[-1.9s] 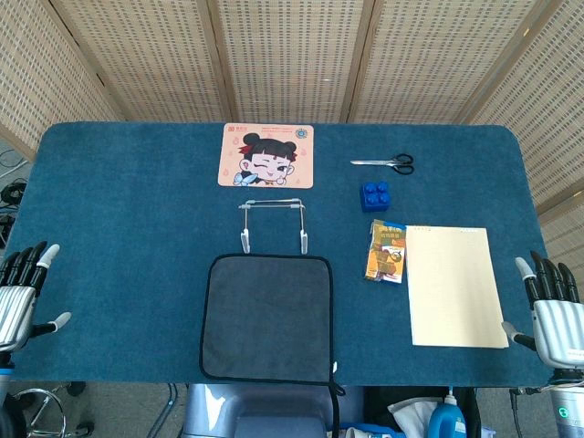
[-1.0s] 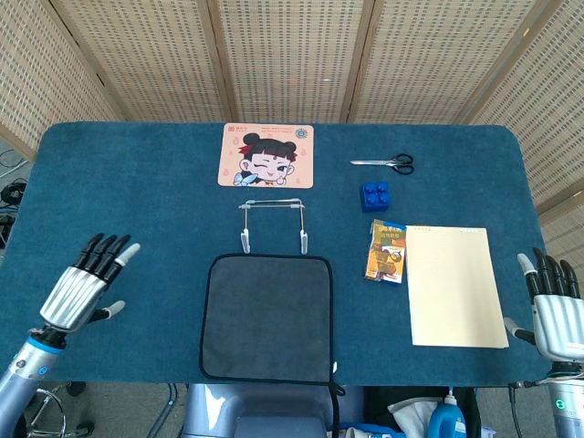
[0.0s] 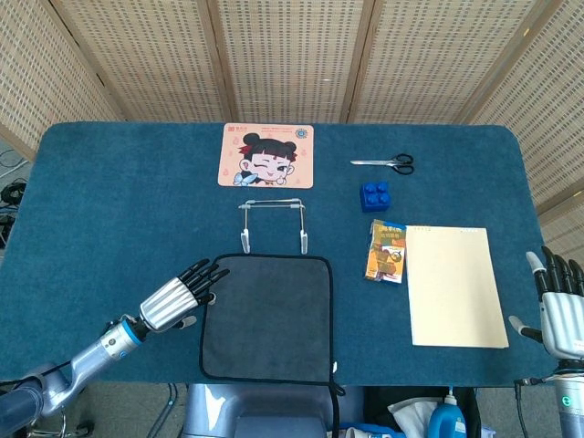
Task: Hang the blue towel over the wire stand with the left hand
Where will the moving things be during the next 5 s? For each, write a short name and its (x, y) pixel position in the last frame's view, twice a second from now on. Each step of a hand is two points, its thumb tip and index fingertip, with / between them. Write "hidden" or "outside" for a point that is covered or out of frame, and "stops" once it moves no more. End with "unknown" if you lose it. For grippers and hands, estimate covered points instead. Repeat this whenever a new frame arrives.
blue and grey towel: (267, 318) (267, 318) (268, 318) (269, 318) (269, 318) (263, 318) (229, 309) (201, 307) (190, 306) (201, 309) (208, 311)
left robot hand: (195, 318)/(212, 303) (203, 317)/(219, 302) (207, 315)/(221, 300) (211, 313)/(223, 302) (212, 311)/(221, 304) (203, 308)/(206, 305) (165, 297)/(168, 294) (136, 298)/(139, 294) (130, 294)/(133, 289) (174, 292)/(180, 287) (220, 296)/(226, 292)

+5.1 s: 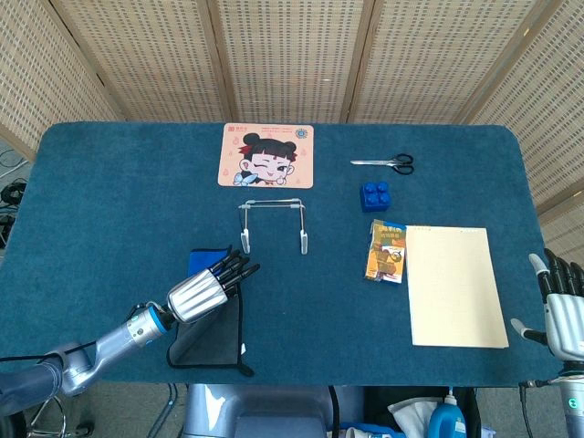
left robot hand: (228, 297)/(235, 293) (239, 298)/(245, 297) (228, 306)/(257, 281) (175, 326)/(192, 312) (174, 332)/(189, 319) (184, 328)/(196, 318) (189, 327)/(198, 320) (193, 328)/(203, 322) (224, 351)/(233, 347) (233, 370)/(245, 370) (223, 358)/(253, 346)

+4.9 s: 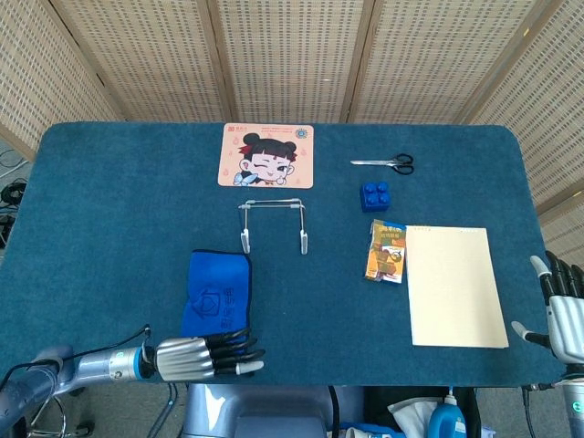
blue and grey towel: (215, 310) (215, 311) (215, 311) (215, 311) (215, 311) (215, 312) (215, 312) (215, 310) (214, 307) (206, 294) (206, 279)
left robot hand: (233, 372)/(263, 364) (183, 302)/(214, 274) (171, 276)/(188, 248) (181, 263)/(189, 235) (193, 267)/(197, 238) (197, 270)/(200, 245) (198, 269)/(200, 248) (195, 264)/(198, 250) (194, 261)/(193, 250) (182, 250)/(182, 239) (181, 242)/(181, 231)

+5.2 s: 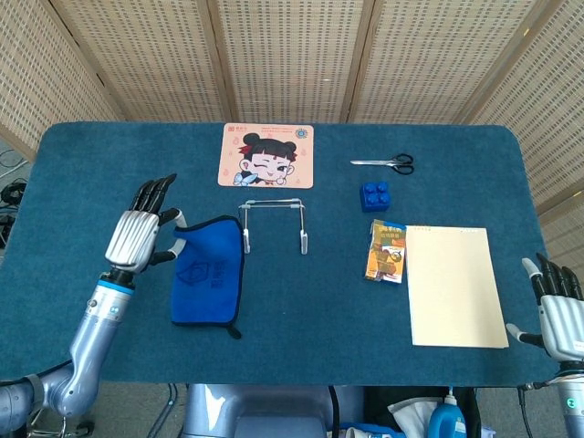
blue and grey towel: (208, 272) (215, 237) (193, 195) (214, 141) (255, 145) (258, 147) (250, 130) (283, 155) (283, 177) (275, 191) (272, 204)
left robot hand: (183, 239)/(183, 228) (187, 222)/(187, 208) (163, 162)/(160, 146) (186, 105)/(182, 88) (230, 105)/(226, 88) (236, 105)/(232, 89) (239, 94)/(234, 79) (263, 118)/(259, 103) (266, 153)/(263, 139) (248, 182)/(247, 168) (238, 210)/(240, 197)
right robot hand: (508, 325)/(525, 259) (509, 324)/(527, 259) (514, 322)/(533, 258) (523, 318)/(547, 254) (526, 318)/(550, 253) (527, 317)/(552, 253) (530, 316)/(557, 252) (529, 316)/(556, 252) (529, 316)/(554, 253) (527, 317)/(551, 254) (524, 317)/(548, 254)

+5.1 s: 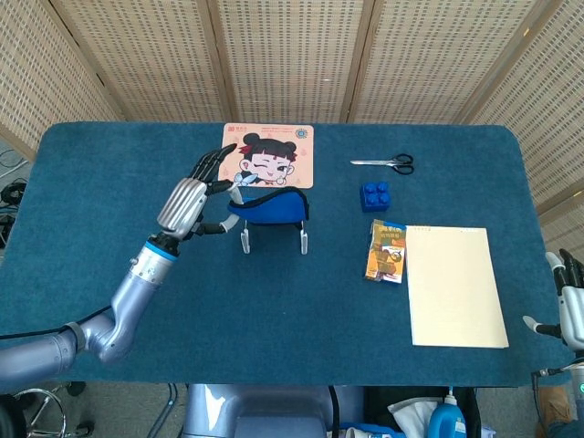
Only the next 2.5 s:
blue and grey towel: (272, 207) (267, 227) (268, 227) (270, 222) stops
left robot hand: (236, 215)/(239, 203) (221, 237)/(232, 221) (214, 243)/(232, 202) (173, 246)/(177, 182) (95, 267)/(74, 199) (53, 304)/(20, 237)
right robot hand: (524, 318)/(547, 254) (523, 318)/(545, 254) (522, 319)/(544, 255) (519, 320)/(540, 255) stops

